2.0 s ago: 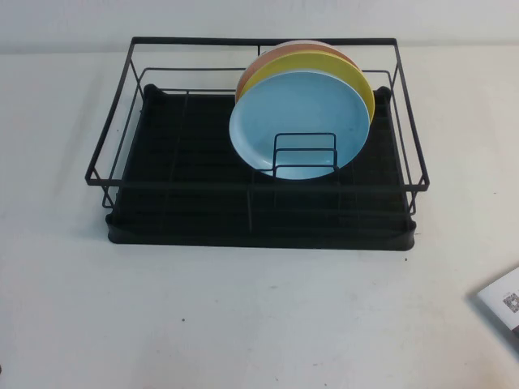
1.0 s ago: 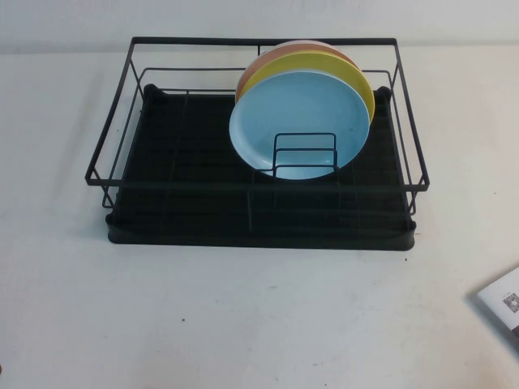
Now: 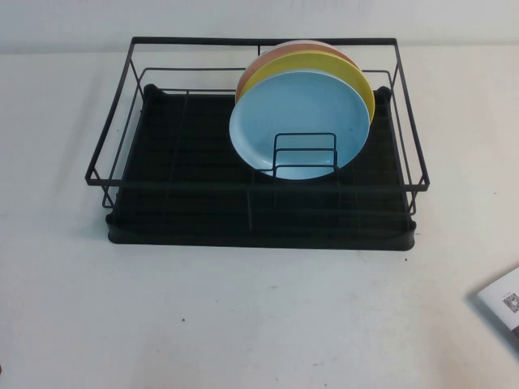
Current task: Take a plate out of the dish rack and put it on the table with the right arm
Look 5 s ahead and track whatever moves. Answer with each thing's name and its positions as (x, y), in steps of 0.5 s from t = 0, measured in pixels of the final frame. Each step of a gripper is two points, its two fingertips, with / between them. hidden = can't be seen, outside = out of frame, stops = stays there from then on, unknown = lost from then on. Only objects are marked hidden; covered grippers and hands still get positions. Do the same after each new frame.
robot's right gripper: outside outside outside outside (466, 133)/(466, 133) (388, 108)/(388, 108) (327, 70)/(338, 59) (307, 96)/(315, 75) (303, 95)/(310, 73) (302, 77)/(310, 53) (302, 92)/(309, 69)

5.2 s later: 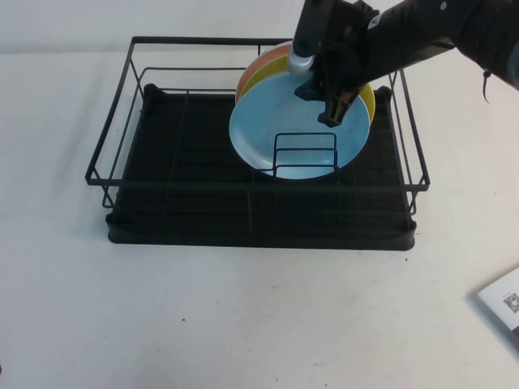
light blue plate: (299, 125) (301, 105) (313, 19) (348, 135) (318, 284) (304, 307) (297, 306) (299, 313) stops
robot's right gripper: (302, 93)/(308, 74) (309, 67)/(311, 61) outside (436, 74)/(444, 70) (372, 273)/(379, 274) (357, 283)/(364, 284) (352, 287)/(359, 288) (347, 299)/(376, 303) (378, 268)/(385, 267) (465, 298)/(465, 298) (515, 265)/(515, 265)

